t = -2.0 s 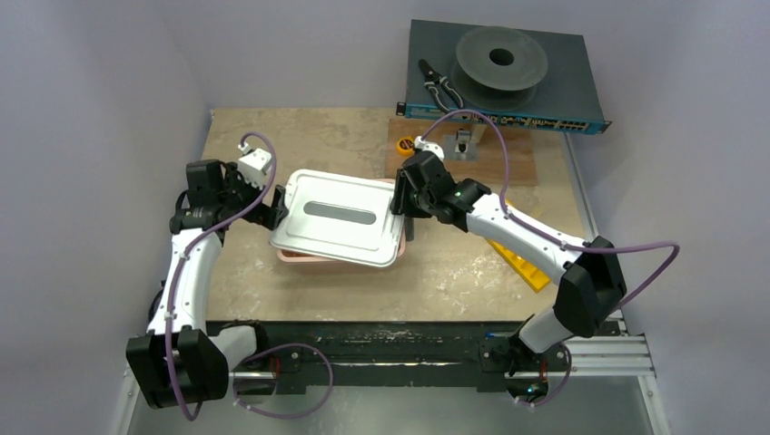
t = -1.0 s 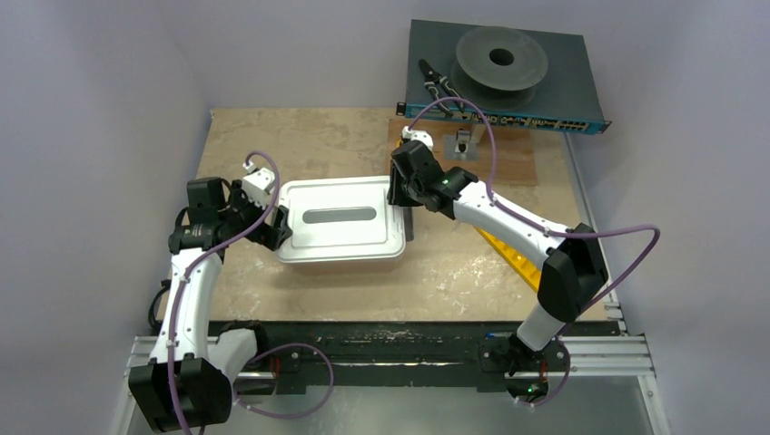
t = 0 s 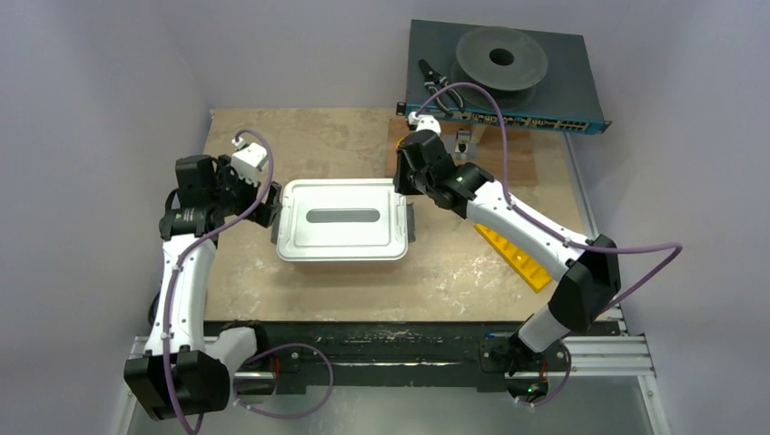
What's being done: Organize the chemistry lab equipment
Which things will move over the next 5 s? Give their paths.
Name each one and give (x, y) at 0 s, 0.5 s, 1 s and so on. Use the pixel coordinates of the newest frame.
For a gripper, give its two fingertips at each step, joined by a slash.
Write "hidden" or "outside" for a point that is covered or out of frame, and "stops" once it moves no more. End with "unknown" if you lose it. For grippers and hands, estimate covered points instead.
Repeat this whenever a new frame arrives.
robot's left gripper: (248, 187)/(281, 206) (246, 192)/(279, 209) (236, 187)/(272, 199) (252, 218)/(280, 214) (272, 223)/(290, 215) (281, 222)/(296, 216) (284, 220)/(301, 219) (286, 219)/(300, 220) (286, 219)/(299, 221) (285, 215)/(298, 218) (282, 212)/(299, 215)
robot's right gripper: (395, 180)/(400, 180) (402, 181)/(405, 181) (406, 178)/(409, 178) (391, 189)/(396, 189) (390, 198)/(395, 198) (388, 198)/(391, 198) (388, 197)/(391, 197) (388, 196)/(391, 197) (389, 196)/(391, 196) (389, 196)/(391, 196) (396, 196)/(426, 198)

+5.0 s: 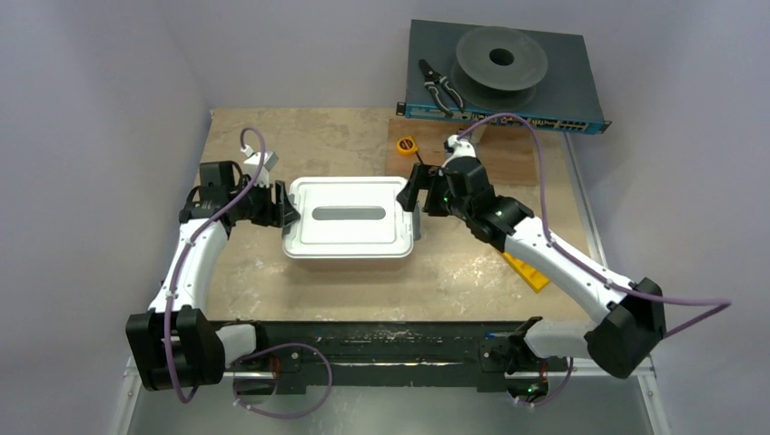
white plastic lid: (348, 217) (348, 217) (348, 217) (346, 217) (340, 217) (339, 216) (338, 215) (336, 216) (336, 215) (334, 204) (336, 202)
pink bin with grey latches: (349, 224) (349, 224) (349, 224) (348, 224) (341, 223) (340, 222) (339, 222) (338, 222) (338, 221) (336, 212) (337, 209)
robot's left gripper: (282, 212)/(298, 215) (281, 211)/(298, 215) (280, 211)/(297, 216) (279, 211)/(296, 216) (275, 211)/(293, 216) (274, 210)/(291, 216) (272, 209)/(290, 215) (260, 190)/(291, 201) (247, 211)/(279, 218) (249, 185)/(281, 191) (251, 176)/(284, 183)
robot's right gripper: (398, 197)/(430, 199) (411, 217)/(436, 225) (402, 213)/(417, 223) (396, 213)/(409, 222) (390, 214)/(405, 218) (389, 215)/(404, 217) (390, 212)/(402, 213) (398, 212)/(435, 213) (434, 239)/(470, 240) (454, 201)/(490, 205) (487, 184)/(523, 191)

